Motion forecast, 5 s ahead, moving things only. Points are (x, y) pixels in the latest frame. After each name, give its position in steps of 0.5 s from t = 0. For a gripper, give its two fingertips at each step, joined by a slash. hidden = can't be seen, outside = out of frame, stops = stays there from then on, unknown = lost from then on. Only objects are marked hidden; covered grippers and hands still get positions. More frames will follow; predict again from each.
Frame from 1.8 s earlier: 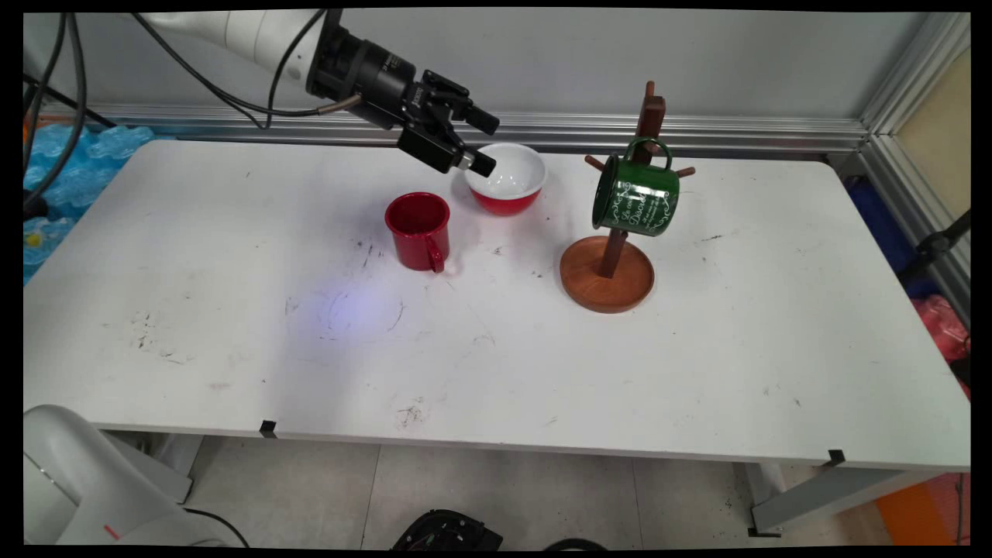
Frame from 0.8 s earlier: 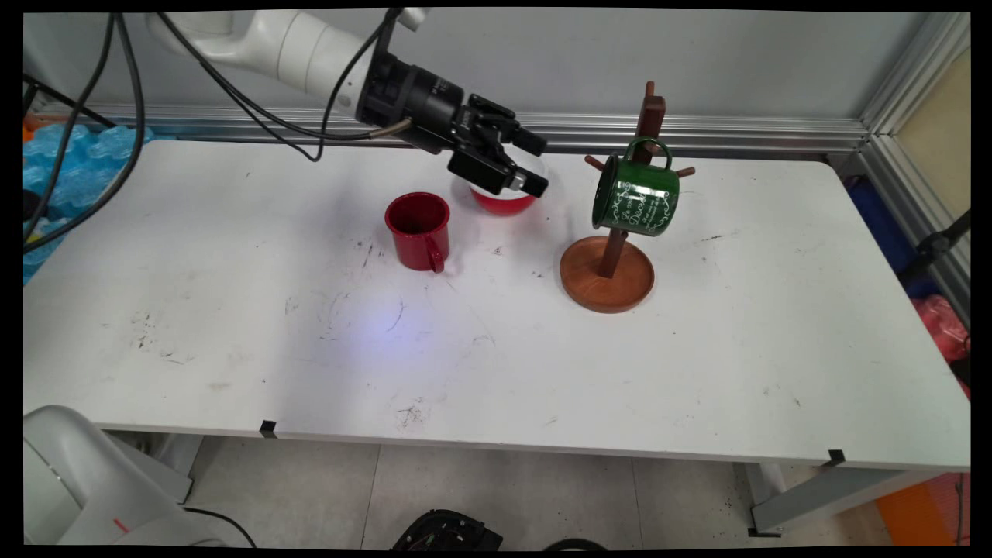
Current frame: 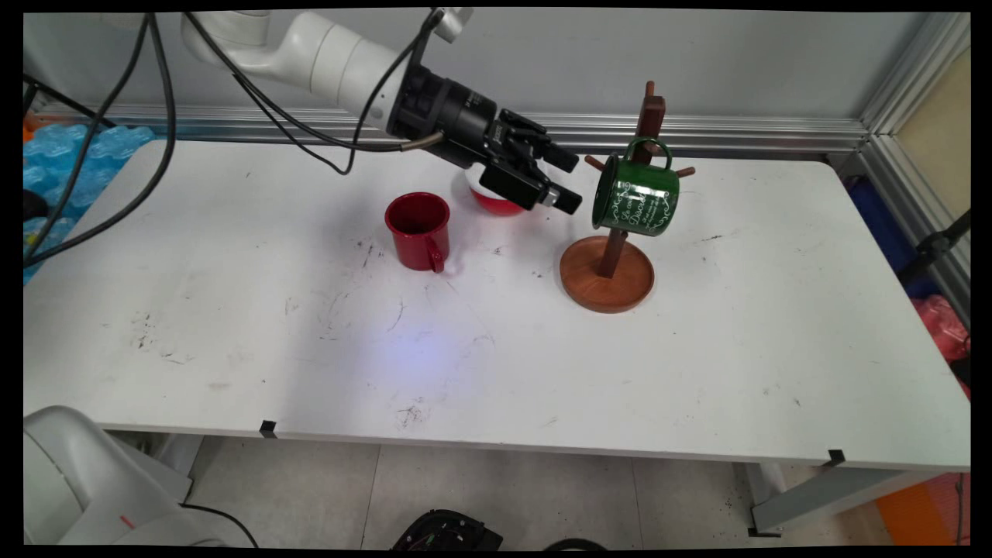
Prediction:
green patterned mug: (637, 194) (637, 194) (637, 194) (638, 194) (642, 190) (647, 185) (649, 182) (647, 183) (640, 188) (633, 191) (614, 198)
black robot gripper: (578, 205)/(575, 164) (593, 213)/(591, 171) (612, 216)/(610, 175) (623, 213)/(620, 186) (630, 207)/(627, 198) (633, 205)/(630, 196) (635, 203)/(632, 194) (631, 204)/(629, 195) (623, 209)/(621, 199) (616, 212)/(615, 203) (596, 219)/(595, 210)

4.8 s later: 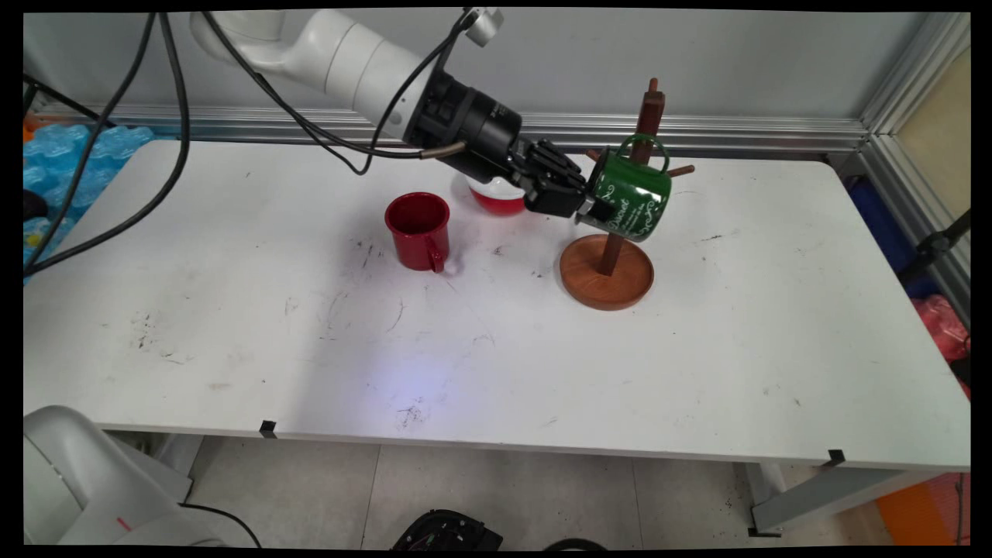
green patterned mug: (629, 192) (591, 207) (542, 229) (496, 249) (462, 262) (436, 268) (427, 264) (429, 263) (432, 267) (427, 270) (415, 271)
black robot gripper: (612, 214)/(611, 205) (572, 228)/(571, 219) (520, 247)/(521, 239) (473, 266)/(475, 257) (438, 278)/(442, 270) (410, 283)/(415, 276) (402, 280)/(408, 274) (404, 278)/(410, 272) (405, 283)/(412, 276) (399, 286)/(405, 279) (387, 287)/(394, 280)

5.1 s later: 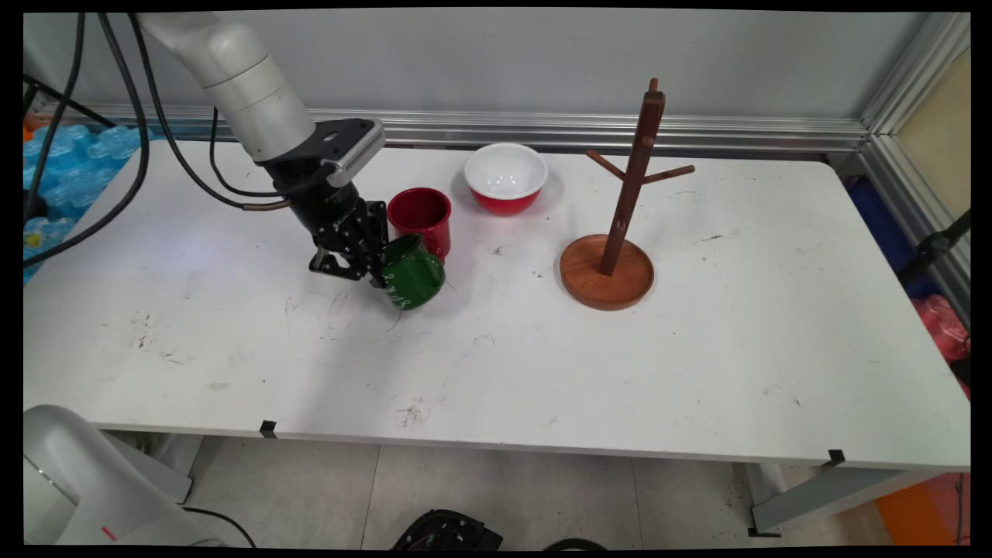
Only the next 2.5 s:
green patterned mug: (412, 271) (401, 274) (396, 276) (396, 278) (398, 284) (398, 290)
black robot gripper: (384, 287)/(391, 281) (373, 288)/(379, 282) (368, 290)/(374, 283) (368, 292)/(374, 286) stops

